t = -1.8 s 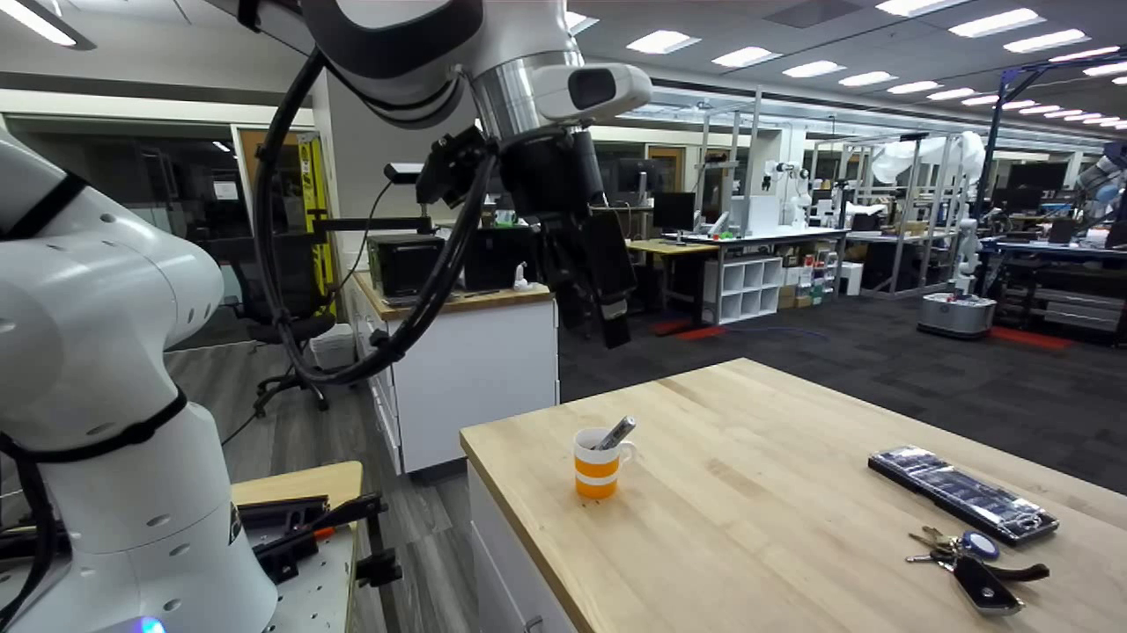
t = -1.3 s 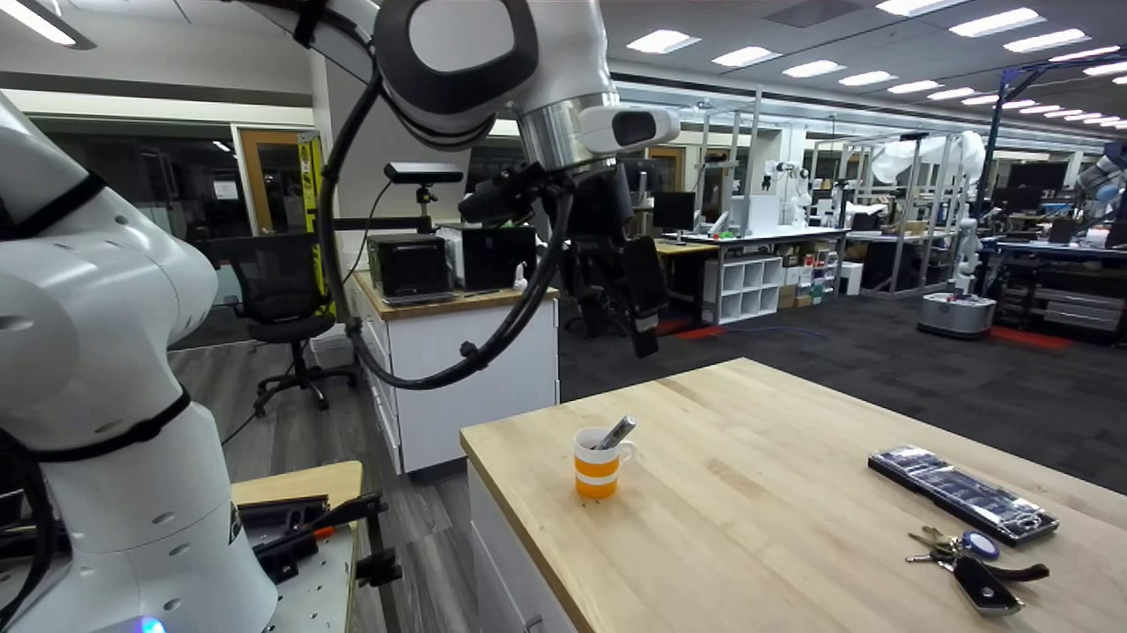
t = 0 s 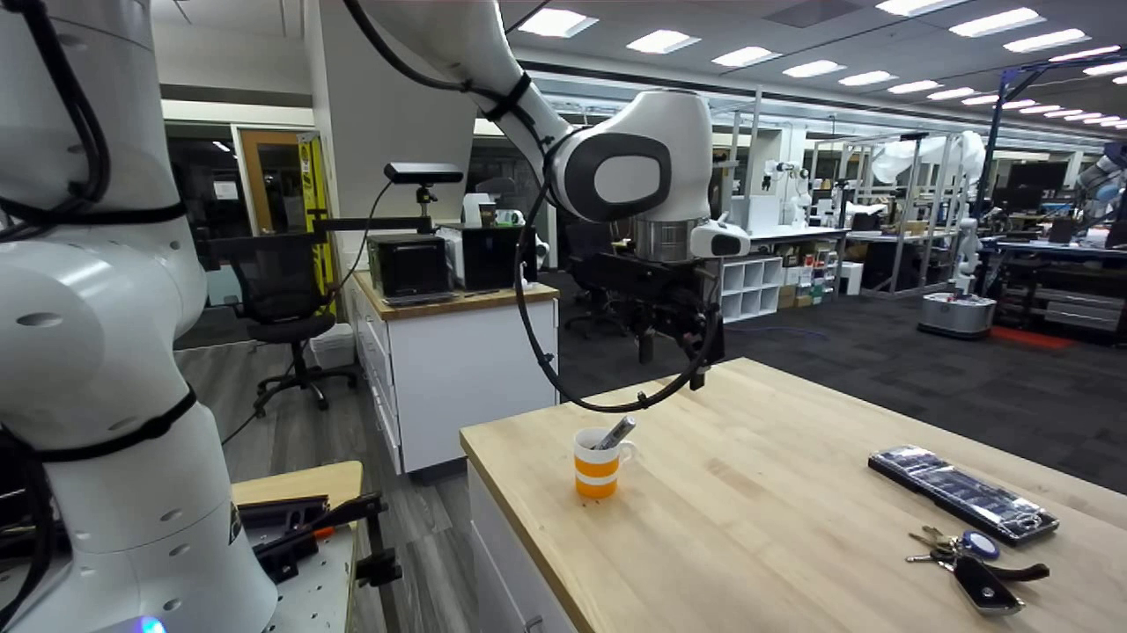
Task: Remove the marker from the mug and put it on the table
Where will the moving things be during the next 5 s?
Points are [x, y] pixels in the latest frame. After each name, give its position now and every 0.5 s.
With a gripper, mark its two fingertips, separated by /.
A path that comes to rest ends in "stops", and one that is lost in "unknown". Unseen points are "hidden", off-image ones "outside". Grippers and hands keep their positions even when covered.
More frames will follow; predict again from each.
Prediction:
gripper: [696, 387]/[649, 365] [682, 395]/[636, 371] [663, 411]/[620, 382] [649, 429]/[607, 397] [640, 440]/[599, 407] [649, 444]/[610, 413] [642, 437]/[623, 423] [621, 426]/[620, 425] [629, 424]/[607, 406] [629, 434]/[590, 400] [625, 438]/[584, 402]

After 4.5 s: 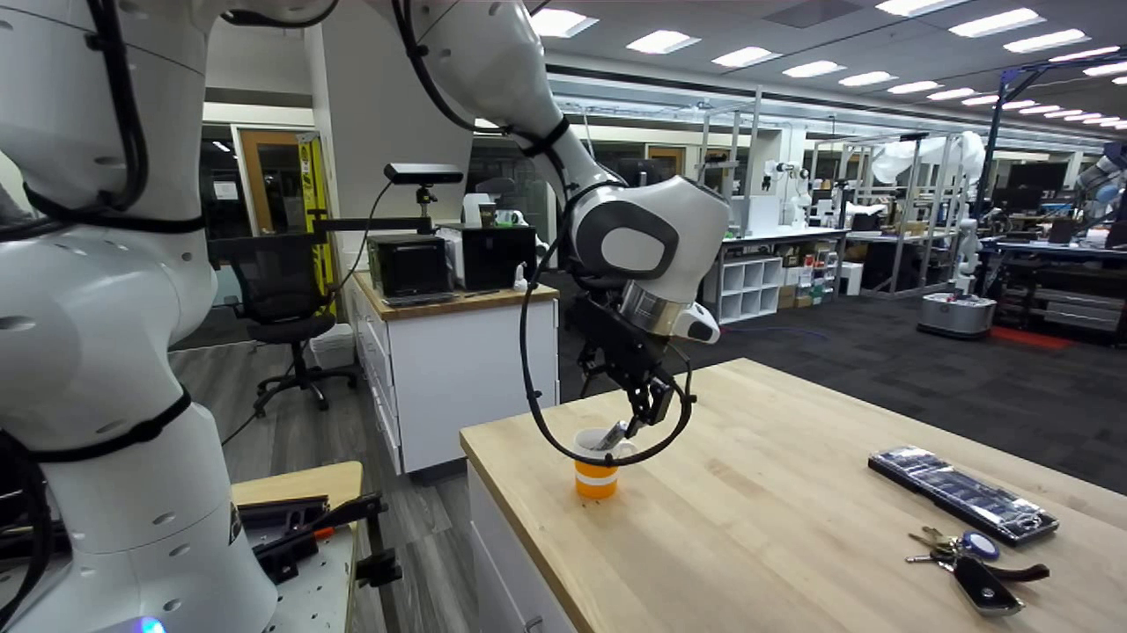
grey marker with black cap: [602, 448] [599, 448] [596, 447] [594, 445] [595, 419] [600, 392] [656, 379] [701, 404] [705, 445] [690, 487] [675, 529]
gripper: [629, 435]/[588, 400] [625, 438]/[584, 402] [615, 436]/[588, 412] [606, 431]/[595, 421] [597, 419]/[587, 409] [612, 390]/[600, 382] [672, 363]/[657, 356] [713, 397]/[698, 389] [736, 437]/[721, 429] [718, 476]/[703, 465] [707, 498]/[669, 467]

